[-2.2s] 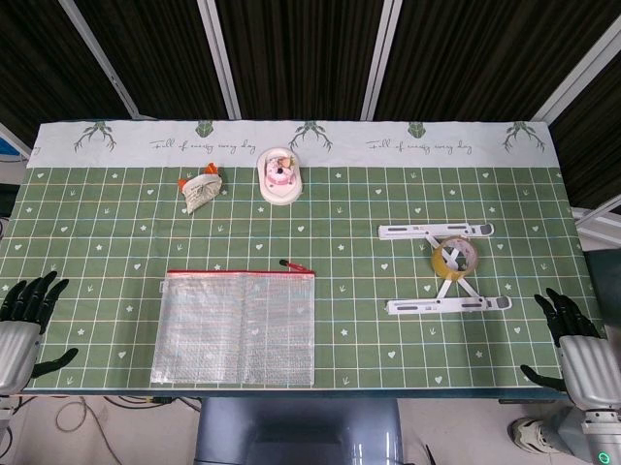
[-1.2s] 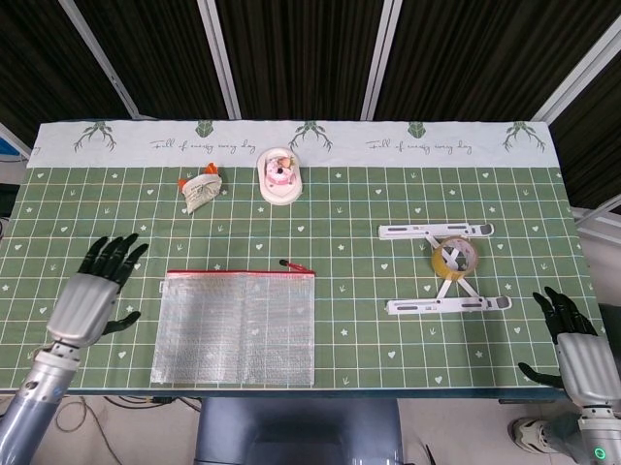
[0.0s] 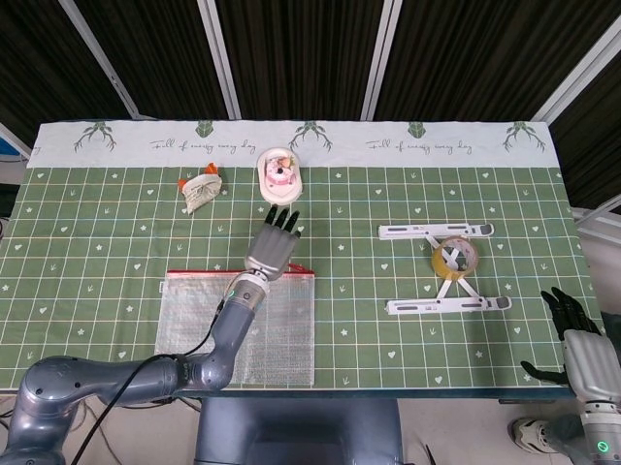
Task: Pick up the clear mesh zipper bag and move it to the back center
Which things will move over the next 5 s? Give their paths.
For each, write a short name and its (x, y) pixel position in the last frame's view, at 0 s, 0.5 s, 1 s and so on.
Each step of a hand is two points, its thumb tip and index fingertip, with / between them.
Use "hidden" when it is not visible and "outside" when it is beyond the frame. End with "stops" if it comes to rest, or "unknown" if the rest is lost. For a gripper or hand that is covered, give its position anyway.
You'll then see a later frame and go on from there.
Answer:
clear mesh zipper bag: (236, 327) (236, 327) (236, 327) (236, 328) (236, 328) (241, 320) (265, 300) (281, 291) (287, 290) stops
left robot hand: (288, 262)/(300, 233) (288, 263)/(302, 240) (286, 263)/(297, 245) (286, 263)/(294, 249) (291, 257)/(299, 243) (312, 230)/(322, 214) (331, 204)/(339, 189) (341, 197)/(350, 182) stops
right robot hand: (522, 362)/(541, 292) (522, 362)/(543, 292) (523, 362)/(544, 292) (523, 363)/(544, 293) (520, 363)/(541, 293) (504, 350)/(522, 284) (445, 301)/(457, 257) (382, 269)/(391, 239) (349, 253)/(355, 233) (340, 243)/(343, 232) (339, 242)/(343, 232)

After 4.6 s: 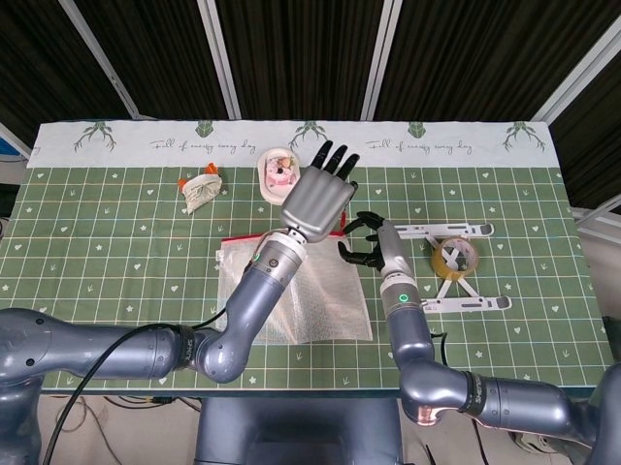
clear mesh zipper bag: (290, 290) (290, 288) (290, 288) (289, 288) (291, 287) (299, 285) (306, 282) (311, 276) (310, 258) (299, 236) (310, 225)
left robot hand: (346, 198)/(356, 184) (344, 196)/(353, 181) (343, 195)/(352, 181) (342, 194)/(351, 181) (333, 195)/(341, 182) (308, 202)/(317, 186) (289, 208)/(298, 189) (281, 210)/(289, 190) (257, 207)/(264, 188) (209, 197)/(213, 176) (184, 193)/(188, 174)
right robot hand: (340, 242)/(343, 232) (339, 242)/(343, 232) (337, 239)/(341, 233) (336, 237)/(340, 233) (337, 234)/(341, 231) (339, 232)/(343, 228) (342, 228)/(345, 225) (346, 218)/(349, 214) (356, 204)/(360, 200) (375, 197)/(378, 194) (395, 194)/(399, 191)

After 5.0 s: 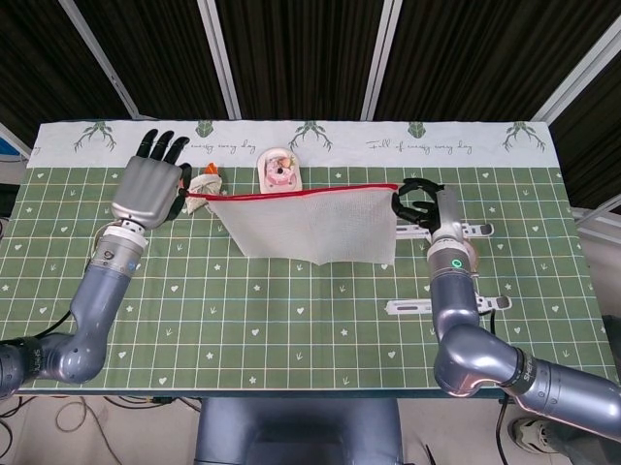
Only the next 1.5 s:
left robot hand: (184, 193)/(188, 174) (178, 192)/(181, 175) (172, 196)/(176, 172) (171, 212)/(177, 158)
right robot hand: (395, 194)/(399, 191) (397, 195)/(400, 189) (397, 200)/(407, 183) (389, 214)/(432, 163)

